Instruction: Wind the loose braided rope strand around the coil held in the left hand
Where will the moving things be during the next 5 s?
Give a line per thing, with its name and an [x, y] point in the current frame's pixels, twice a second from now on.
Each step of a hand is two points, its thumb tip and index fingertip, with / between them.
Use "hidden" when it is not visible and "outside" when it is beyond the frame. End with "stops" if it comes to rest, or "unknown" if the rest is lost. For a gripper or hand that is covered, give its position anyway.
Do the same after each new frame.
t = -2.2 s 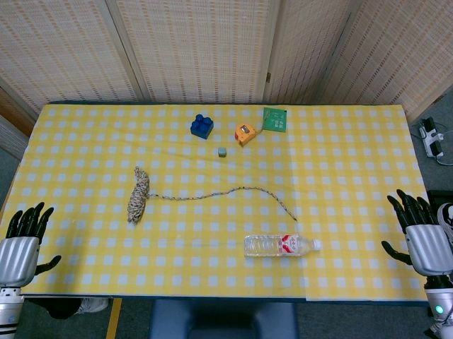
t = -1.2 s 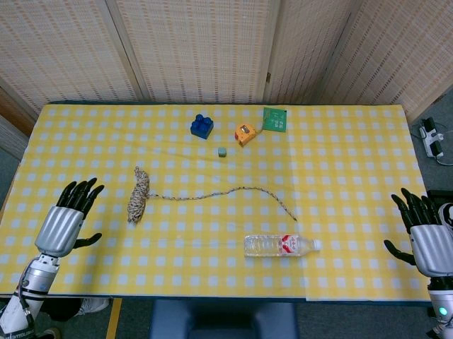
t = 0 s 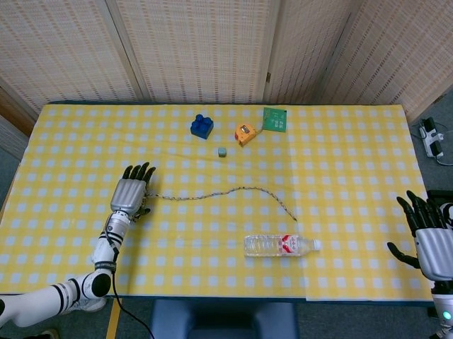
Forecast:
braided rope coil: [161, 196] [163, 193] [163, 191] [163, 191] [165, 191] [170, 194] [175, 198] stops
left robot hand: [150, 210]/[155, 167] [136, 206]/[136, 171] [132, 202]/[131, 178] [133, 200]/[132, 183] [135, 198]/[134, 184] [143, 199]/[144, 186] [152, 203]/[154, 190] [152, 206]/[154, 192] stops
right robot hand: [388, 243]/[397, 197] [386, 243]/[395, 197] [387, 244]/[396, 198] [387, 245]/[398, 199] [385, 245]/[395, 200] [369, 239]/[373, 200] [332, 224]/[329, 195] [293, 209]/[290, 185] [277, 210]/[274, 192] [276, 208]/[274, 194] [278, 205]/[277, 195]

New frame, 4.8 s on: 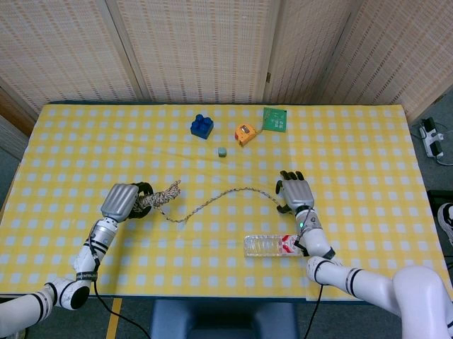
braided rope coil: [173, 200] [173, 200] [172, 200] [171, 199] [179, 202] [198, 211] [215, 217] [214, 209] [202, 196] [188, 178] [177, 167]
left robot hand: [151, 206]/[152, 193] [150, 206]/[152, 193] [149, 206]/[151, 193] [149, 206]/[150, 193] [157, 210]/[159, 196] [180, 222]/[185, 207] [204, 227]/[210, 212] [208, 218]/[212, 204] [199, 205]/[197, 191] [184, 186]/[180, 173] [170, 172]/[164, 159]
right robot hand: [277, 206]/[277, 194] [279, 204]/[279, 196] [280, 202]/[280, 197] [281, 201]/[281, 197] [281, 196]/[281, 192] [267, 182]/[267, 178] [233, 176]/[232, 171] [212, 185]/[211, 180] [215, 191]/[214, 185] [224, 207]/[222, 202] [244, 214]/[243, 210]

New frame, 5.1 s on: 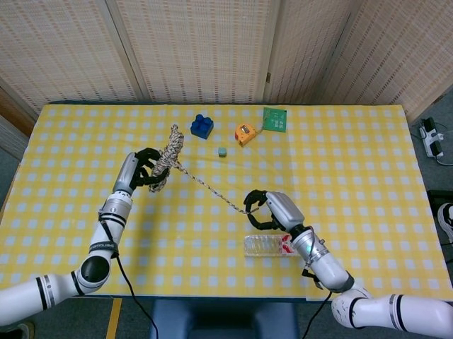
braided rope coil: [175, 165] [174, 163] [183, 173] [202, 195] [210, 211] [206, 206] [198, 191] [191, 179] [183, 172] [182, 173] [178, 173]
left robot hand: [168, 170]/[161, 157] [167, 170]/[161, 154] [175, 181]/[172, 163] [194, 208]/[195, 190] [203, 222]/[208, 205] [201, 217]/[203, 201] [194, 202]/[193, 185] [187, 192]/[185, 174] [180, 185]/[175, 165] [179, 187]/[175, 166] [174, 187]/[171, 166]
right robot hand: [249, 215]/[248, 210] [259, 209]/[258, 205] [260, 199]/[259, 195] [240, 179]/[239, 175] [219, 172]/[219, 168] [209, 186]/[208, 182] [202, 209]/[201, 205] [210, 217]/[208, 212] [226, 206]/[224, 201] [234, 199]/[230, 186] [259, 197]/[252, 169]

